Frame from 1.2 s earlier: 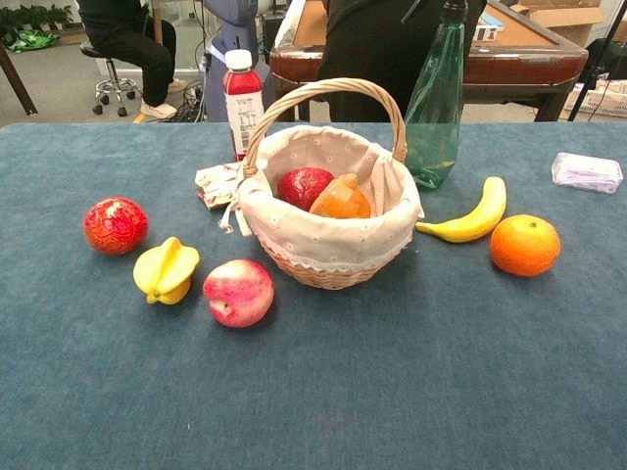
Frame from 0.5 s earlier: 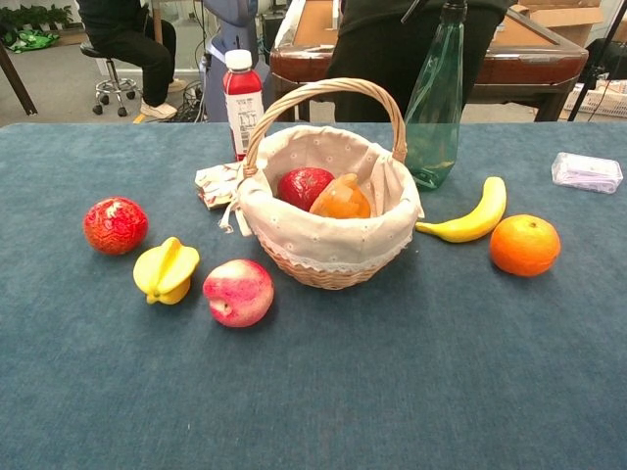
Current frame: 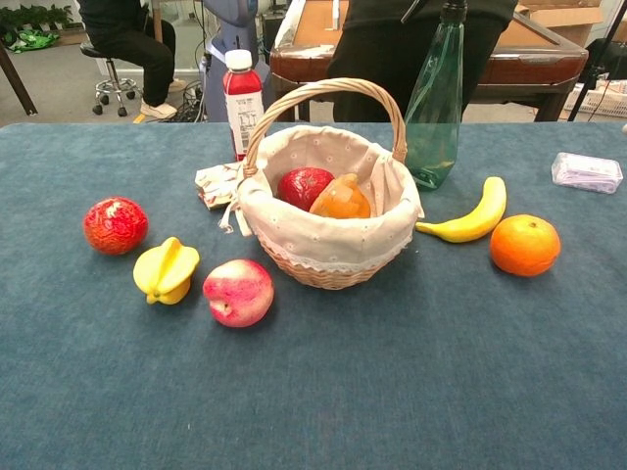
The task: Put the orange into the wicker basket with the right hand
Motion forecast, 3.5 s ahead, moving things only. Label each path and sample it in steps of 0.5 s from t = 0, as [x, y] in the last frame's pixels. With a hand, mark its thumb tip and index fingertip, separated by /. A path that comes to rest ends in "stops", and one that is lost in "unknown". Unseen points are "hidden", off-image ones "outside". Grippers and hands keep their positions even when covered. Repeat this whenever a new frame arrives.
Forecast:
orange: [525, 245] [525, 245] [524, 247] [501, 214] [426, 177] [361, 219] [335, 239] [332, 241]
right robot hand: outside [584, 262]/[529, 170] [540, 270]/[500, 216] [519, 240]/[477, 180] [444, 203]/[404, 138] [410, 192]/[373, 111] [523, 191]/[476, 98] outside
human hand (bystander) on the left: outside outside outside [303, 43]/[297, 59] [235, 69]/[229, 89] [171, 71]/[165, 92] outside outside

